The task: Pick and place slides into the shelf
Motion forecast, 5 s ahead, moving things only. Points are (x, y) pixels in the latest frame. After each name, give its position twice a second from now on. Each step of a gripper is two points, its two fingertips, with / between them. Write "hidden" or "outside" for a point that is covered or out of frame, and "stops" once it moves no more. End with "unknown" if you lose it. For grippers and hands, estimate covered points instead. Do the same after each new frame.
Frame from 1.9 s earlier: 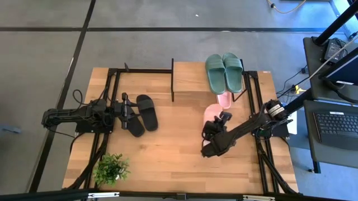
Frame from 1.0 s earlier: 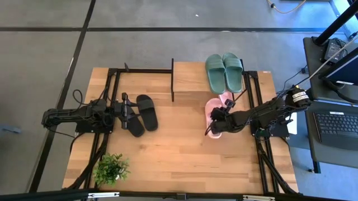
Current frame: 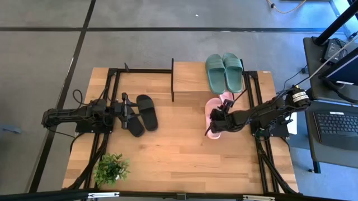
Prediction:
pink slide: (214, 118) (214, 118) (214, 118) (213, 117) (212, 111) (208, 100) (207, 93) stops
robot's right gripper: (215, 112)/(217, 107) (211, 123)/(214, 116) (214, 149)/(215, 141) (215, 148)/(216, 141) (216, 138)/(218, 131) (212, 125)/(213, 118) (211, 116)/(212, 110) (210, 116)/(212, 109) (213, 118)/(215, 112) (217, 100)/(221, 93) (245, 62)/(254, 59)

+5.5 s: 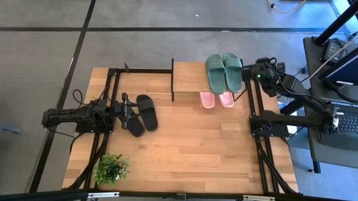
wooden shelf with black frame: (208, 79) (208, 79) (208, 79) (204, 79) (200, 79) stops
green slide: (215, 74) (215, 74) (215, 74) (211, 74) (208, 74) stops
green slide: (233, 73) (233, 73) (232, 73) (228, 73) (225, 73) stops
robot's right gripper: (254, 63)/(263, 61) (251, 74)/(259, 73) (247, 80)/(254, 79) (242, 81)/(249, 80) (237, 81)/(244, 80) (235, 81)/(242, 79) (242, 78)/(249, 77) (242, 87)/(247, 84) (225, 110)/(226, 104) (217, 134)/(216, 127) (214, 133)/(214, 126)

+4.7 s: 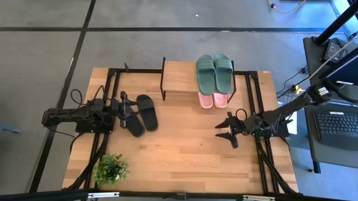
black slide: (147, 112) (147, 112) (147, 112) (147, 112) (147, 112) (148, 113) (157, 119) (174, 124) (184, 123) (186, 118) (189, 115)
robot's left gripper: (140, 104)/(141, 111) (145, 101)/(146, 109) (151, 107)/(152, 114) (144, 104)/(146, 111) (144, 102)/(146, 108) (148, 105)/(148, 106) (154, 111)/(154, 111) (178, 113)/(178, 113) (188, 110)/(188, 110) (188, 106)/(188, 106) (189, 106)/(189, 106)

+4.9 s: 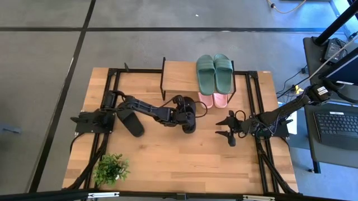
black slide: (189, 115) (189, 116) (188, 117) (188, 117) (188, 117) (188, 117) (188, 115) (188, 113) (188, 102) (189, 91) (189, 89)
robot's left gripper: (189, 106)/(189, 106) (190, 106)/(191, 109) (191, 108)/(193, 115) (187, 112)/(187, 119) (165, 111)/(165, 119) (155, 113)/(155, 120) stops
robot's right gripper: (215, 132)/(216, 125) (215, 132)/(216, 125) (215, 132)/(216, 125) (215, 132)/(216, 125) (213, 131)/(213, 124) (196, 134)/(197, 126) (188, 151)/(188, 144) (186, 144)/(186, 137) (185, 129)/(186, 122) (187, 115)/(189, 108) (187, 115)/(189, 109)

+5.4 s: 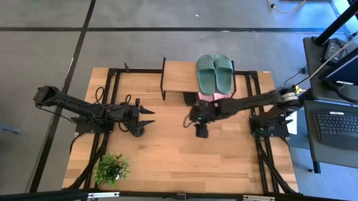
black slide: (130, 119) (130, 119) (130, 119) (130, 119) (130, 119) (130, 119) (130, 119) (139, 122) (148, 124) (157, 126) (167, 121)
robot's left gripper: (155, 114)/(155, 121) (156, 113)/(156, 120) (145, 103)/(149, 109) (127, 109)/(131, 114) (128, 112)/(132, 116) (124, 112)/(128, 117) (125, 112)/(129, 117) (127, 114)/(127, 115) (128, 113)/(128, 113) (155, 116)/(155, 116) (167, 111)/(167, 111)
robot's right gripper: (193, 124)/(194, 117) (209, 125)/(210, 118) (212, 127)/(213, 120) stops

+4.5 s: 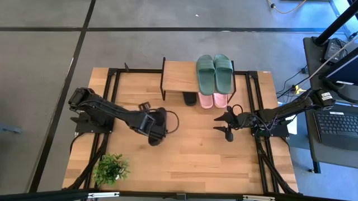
black slide: (157, 126) (167, 121) (170, 118) (172, 116) stops
robot's left gripper: (155, 116)/(155, 116) (167, 111)/(167, 111) (171, 109)/(171, 109) (172, 106)/(172, 108) (172, 109)/(173, 112) (173, 111)/(173, 113) (159, 116)/(160, 118) (158, 112)/(159, 114) (162, 113)/(163, 115) (159, 114)/(160, 116) (162, 109)/(163, 111)

